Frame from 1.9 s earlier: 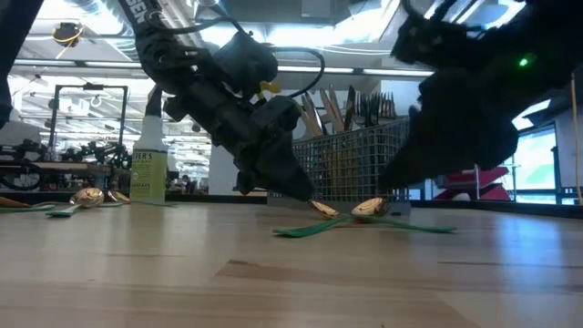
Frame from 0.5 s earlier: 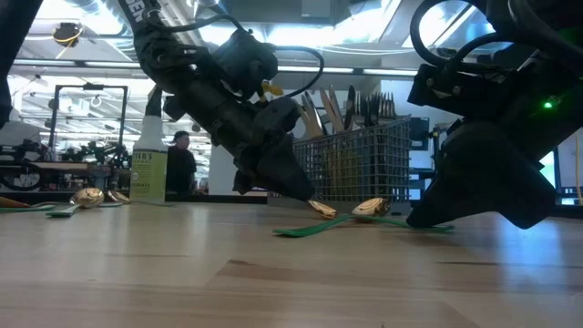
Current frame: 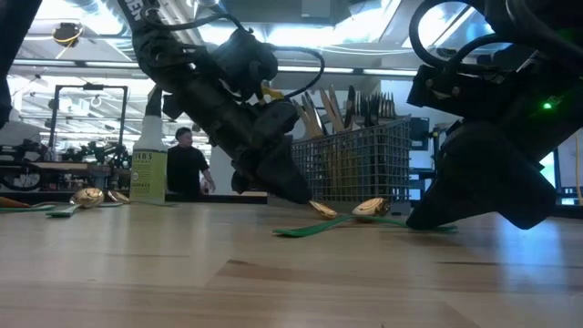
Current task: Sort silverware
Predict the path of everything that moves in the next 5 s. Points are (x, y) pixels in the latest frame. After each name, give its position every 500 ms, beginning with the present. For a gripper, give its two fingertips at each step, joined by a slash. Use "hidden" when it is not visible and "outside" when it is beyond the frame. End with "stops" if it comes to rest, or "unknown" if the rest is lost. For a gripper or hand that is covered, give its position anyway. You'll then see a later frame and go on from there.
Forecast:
gold spoon with green handle: (380, 219) (382, 218) (384, 217) (385, 217) (386, 218) (387, 219) (387, 220) (386, 218) (370, 189) (297, 106) (263, 85)
robot's left gripper: (305, 202)/(308, 200) (305, 200)/(309, 198) (306, 204)/(309, 202) (316, 198)/(320, 194) (315, 196)/(321, 190) (306, 210)/(316, 199) (312, 231)/(321, 221) (319, 230)/(321, 228) (307, 173)/(307, 173) (248, 78)/(248, 78) (233, 41)/(233, 41)
robot's right gripper: (411, 230)/(414, 224) (411, 229)/(414, 224) (411, 229)/(413, 224) (411, 229)/(413, 224) (410, 229)/(413, 224) (410, 229)/(413, 224) (409, 228)/(412, 223) (409, 228)/(412, 223) (386, 181)/(390, 178) (376, 82)/(379, 83) (378, 79)/(380, 79)

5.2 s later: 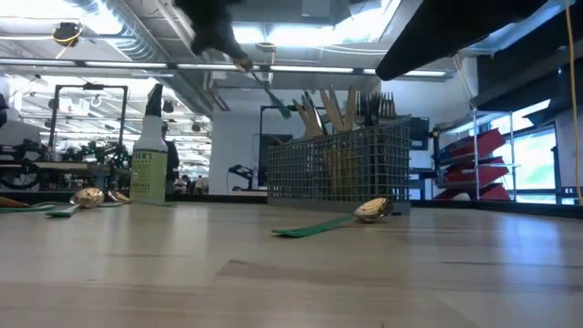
gold spoon with green handle: (262, 87) (271, 113) (280, 154) (281, 164) stops
robot's left gripper: (244, 59)/(244, 59) (262, 89)/(262, 89) (267, 107)/(267, 108) (264, 98)/(262, 110) (259, 38)/(260, 52) (228, 0)/(229, 0) (205, 35)/(196, 22) (168, 92)/(154, 77) (105, 140)/(89, 132) (40, 203)/(15, 204) (54, 179)/(20, 178)

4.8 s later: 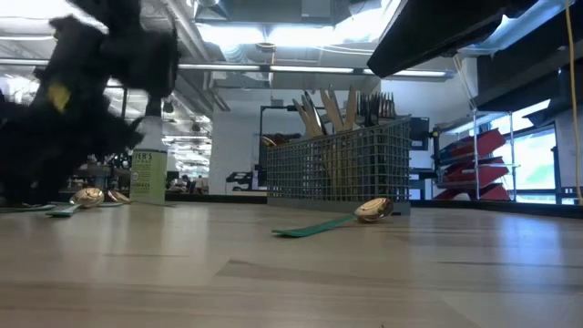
gold spoon with green handle: (77, 204) (77, 204) (77, 204) (77, 204) (77, 203) (104, 179) (150, 134) (174, 106) (190, 68) (196, 39) (193, 33)
robot's left gripper: (39, 204)/(11, 205) (101, 178)/(65, 180) (101, 194)/(73, 196) (90, 205)/(61, 208) (76, 208)/(72, 208) (105, 175)/(105, 175) (154, 113)/(154, 113) (176, 79)/(176, 79) (190, 51)/(190, 51) (195, 15)/(195, 15) (195, 16)/(195, 16)
robot's right gripper: (371, 72)/(375, 76) (371, 72)/(374, 76) (371, 72)/(375, 76) (371, 72)/(375, 76) (371, 72)/(375, 76) (389, 87)/(390, 91) (411, 84)/(409, 89) (417, 82)/(415, 88) (424, 81)/(421, 87) (422, 80)/(419, 86) (418, 78)/(416, 84)

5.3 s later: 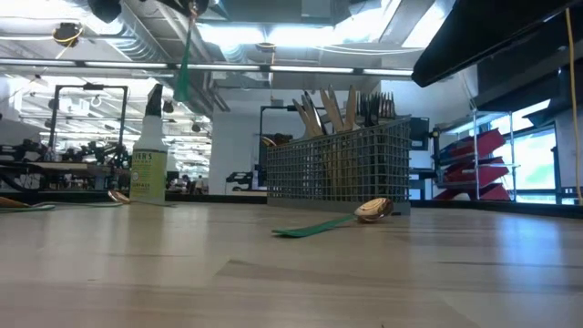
gold spoon with green handle: (190, 32) (228, 36) (269, 210) (280, 219) (281, 219) (281, 219) (281, 219) (281, 219) (280, 215) (278, 204) (267, 190)
robot's left gripper: (191, 13)/(191, 13) outside outside outside (174, 83)/(174, 83) (152, 125)/(152, 125) (159, 153)/(159, 153) (220, 183)/(220, 183) (208, 204)/(208, 204) (204, 209)/(204, 209) (182, 222)/(182, 222)
robot's right gripper: (418, 78)/(415, 84) (416, 77)/(414, 83) (413, 77)/(412, 83) (370, 86)/(376, 88) (341, 120)/(354, 120) (282, 114)/(305, 119) (282, 168)/(303, 169) (316, 174)/(334, 167) (303, 169)/(304, 169) (303, 207)/(303, 207) (323, 214)/(323, 214)

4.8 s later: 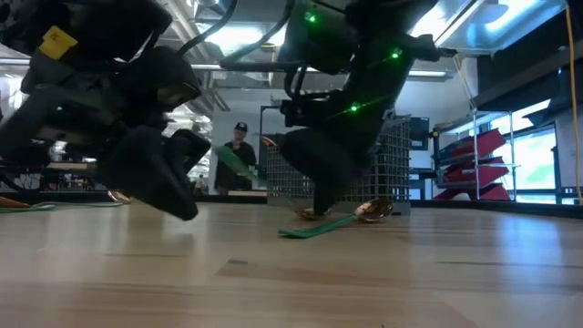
gold spoon with green handle: (339, 220) (339, 220) (340, 220) (342, 220) (342, 220) (342, 220) (342, 220) (342, 220) (342, 220) (346, 220) (355, 220)
gold spoon with green handle: (273, 187) (259, 194) (271, 183) (273, 179) (273, 179) (273, 179) (273, 179) (273, 179) (275, 179) (281, 175) (295, 162)
robot's left gripper: (191, 215)/(191, 215) (194, 223)/(188, 223) (193, 207)/(178, 188) (199, 177)/(197, 128) (200, 179)/(209, 120) (210, 169)/(223, 105) (218, 171)/(233, 110) (219, 151)/(226, 116) (228, 158)/(233, 139) (226, 164)/(227, 161) (229, 163)/(229, 163)
robot's right gripper: (317, 212)/(317, 212) (324, 214)/(324, 214) (334, 223)/(334, 223) (339, 226)/(339, 226) (337, 227)/(337, 227) (337, 227)/(337, 227) (337, 226)/(337, 226) (337, 226)/(337, 226) (337, 226)/(337, 226) (342, 228)/(342, 228) (329, 184)/(339, 180)

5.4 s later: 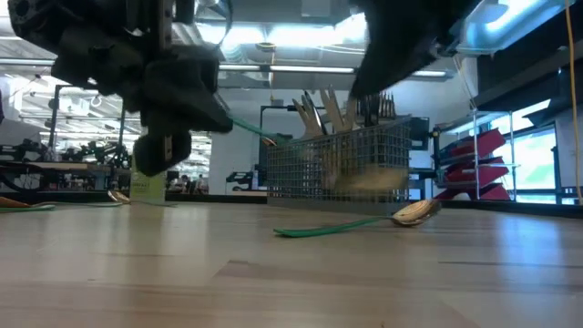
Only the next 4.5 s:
gold spoon with green handle: (305, 152) (91, 217) (68, 220) stops
robot's left gripper: (226, 127)/(226, 127) (206, 112)/(206, 112) (193, 122)/(193, 122) (210, 132)/(210, 132) (276, 158)/(276, 158) (282, 164)/(282, 164) (280, 166)/(280, 166) (280, 167)/(280, 167) (279, 168)/(279, 168) (272, 136)/(272, 136)
robot's right gripper: (359, 92)/(372, 90) outside/(418, 7) (406, 53)/(419, 56) (463, 156)/(480, 158) (475, 187)/(488, 199) (431, 183)/(443, 198) (424, 200)/(435, 215) (411, 202)/(421, 217) (413, 208)/(418, 216) (398, 185)/(398, 185)

